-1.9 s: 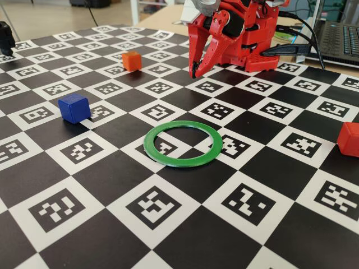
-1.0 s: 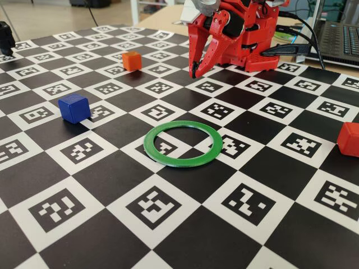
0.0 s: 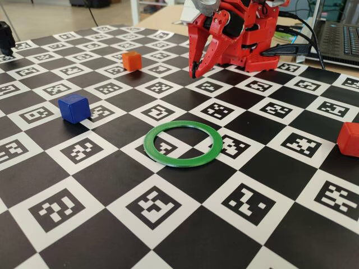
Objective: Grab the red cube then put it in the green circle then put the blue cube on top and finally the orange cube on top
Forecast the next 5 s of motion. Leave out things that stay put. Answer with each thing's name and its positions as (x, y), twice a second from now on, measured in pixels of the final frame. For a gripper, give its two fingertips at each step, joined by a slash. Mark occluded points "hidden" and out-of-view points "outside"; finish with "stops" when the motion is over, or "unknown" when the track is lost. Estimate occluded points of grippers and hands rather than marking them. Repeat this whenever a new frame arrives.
red robot gripper: (197, 77)/(192, 77) (199, 67)/(195, 68) (201, 61)/(197, 62) outside outside outside outside (338, 138)/(357, 109) (330, 151)/(349, 123) (343, 161)/(349, 126) (354, 168)/(347, 133)

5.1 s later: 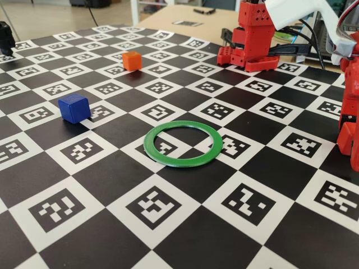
red cube: (353, 140) (353, 140) (350, 136) (339, 123) (328, 110) (220, 61) (187, 67) (192, 103) (191, 130) (184, 133) (183, 133)
red robot gripper: (357, 170)/(346, 135) (358, 164)/(352, 130) (356, 164)/(349, 131) (344, 146)/(342, 117) (333, 128)/(334, 103) (212, 75)/(235, 56) (175, 79)/(204, 65) (181, 116)/(206, 101) (181, 144)/(204, 127) (175, 149)/(197, 130) (168, 151)/(198, 129)

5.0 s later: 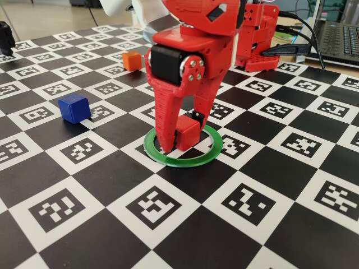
blue cube: (75, 109) (75, 109) (75, 109) (75, 109) (75, 109) (74, 109) (76, 109) (78, 84) (115, 23) (184, 39) (190, 74)
red robot gripper: (169, 152)/(197, 130) (156, 139)/(200, 112) (79, 73)/(131, 62) (32, 65)/(91, 61) (35, 112)/(88, 98) (35, 122)/(86, 107) (52, 120)/(87, 107) (62, 93)/(90, 84) (97, 33)/(129, 26) (167, 53)/(197, 36) (175, 87)/(201, 71)

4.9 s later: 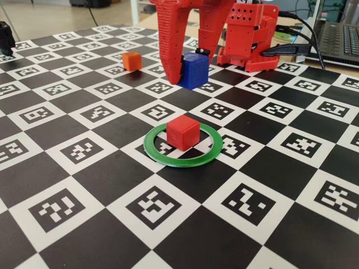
blue cube: (191, 71) (186, 87) (180, 104) (182, 108) (184, 109) (183, 109) stops
red robot gripper: (176, 84)/(203, 67) (171, 101)/(197, 84) (167, 117)/(191, 100) (169, 121)/(192, 104) (171, 122)/(195, 105) (148, 92)/(177, 79) (119, 53)/(155, 47) (98, 25)/(136, 21) (103, 39)/(138, 34) (109, 55)/(143, 48) (108, 61)/(143, 55)

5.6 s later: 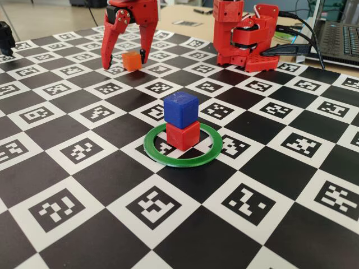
orange cube: (132, 61) (132, 61) (129, 47) (119, 13) (146, 26) (176, 39) (181, 57) (181, 77) (182, 80) (183, 82) (184, 83)
red robot gripper: (107, 69)/(143, 63) (114, 68)/(142, 63) (118, 55)/(139, 49) (105, 21)/(131, 13) (131, 38)/(157, 24) (160, 54)/(187, 36) (165, 72)/(193, 54) (164, 91)/(192, 73) (164, 94)/(194, 76) (167, 97)/(195, 78) (168, 99)/(195, 79)

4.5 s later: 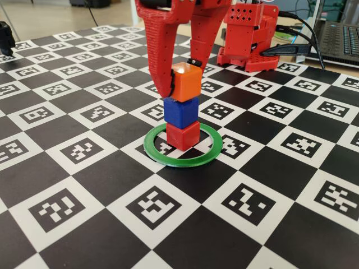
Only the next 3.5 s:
red robot gripper: (167, 97)/(195, 78) (168, 99)/(195, 79) (159, 80)/(196, 66) (150, 61)/(196, 53) (150, 38)/(192, 35) (177, 16)/(174, 15) (179, 58)/(175, 57) (186, 73)/(182, 72)

